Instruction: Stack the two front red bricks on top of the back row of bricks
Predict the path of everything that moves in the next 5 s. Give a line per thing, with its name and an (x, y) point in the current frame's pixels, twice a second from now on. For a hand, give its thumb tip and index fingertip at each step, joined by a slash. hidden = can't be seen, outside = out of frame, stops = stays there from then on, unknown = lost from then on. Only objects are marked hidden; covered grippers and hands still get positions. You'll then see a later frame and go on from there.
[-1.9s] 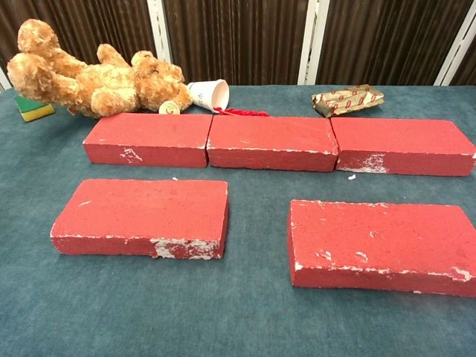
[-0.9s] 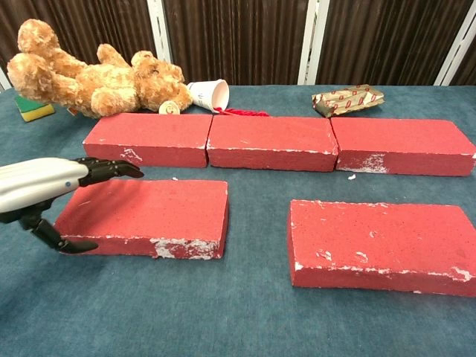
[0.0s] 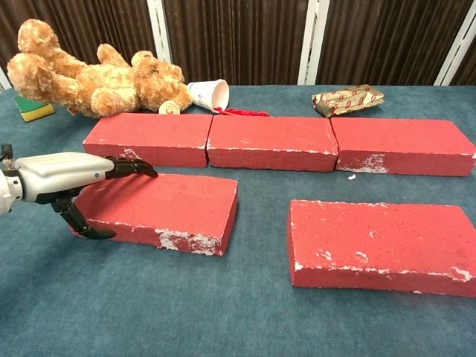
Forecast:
red brick with large white patch: (155, 212) (155, 202) (162, 142) (172, 108) (191, 107) (202, 116) (206, 118) stops
left robot hand: (115, 234)/(158, 176) (115, 226)/(158, 162) (125, 167)/(161, 102) (144, 129)/(171, 73) (167, 126)/(188, 76) (178, 134)/(199, 85) (181, 136)/(203, 88) (183, 138)/(204, 89) (181, 135)/(205, 82) (180, 129)/(201, 67) (21, 176)/(51, 97)

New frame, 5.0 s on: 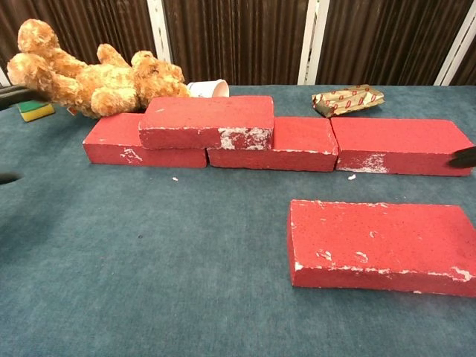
red brick with small white chips: (387, 246) (387, 246) (384, 242) (381, 237) (380, 227) (385, 149) (379, 85) (365, 93) (353, 117) (346, 120) (341, 122)
right robot hand: (475, 257)/(448, 164) (422, 289)/(358, 186) (399, 284)/(341, 189) (384, 279)/(332, 190) (380, 266)/(334, 182) (389, 186)/(344, 107) (384, 117)/(337, 49) (368, 120)/(327, 62) (356, 142)/(318, 88) (349, 144)/(312, 91) (345, 145)/(308, 92)

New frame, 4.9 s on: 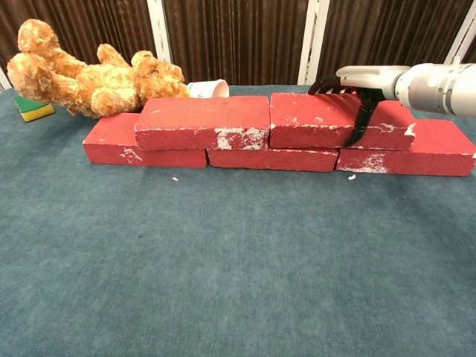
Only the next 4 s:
right robot hand: (344, 145)/(308, 92) (345, 145)/(308, 90) (350, 142)/(313, 83) (385, 124)/(356, 68) (462, 101)/(454, 76) (432, 116)/(426, 101) (411, 125)/(404, 113) (414, 124)/(399, 89) (424, 120)/(403, 58)

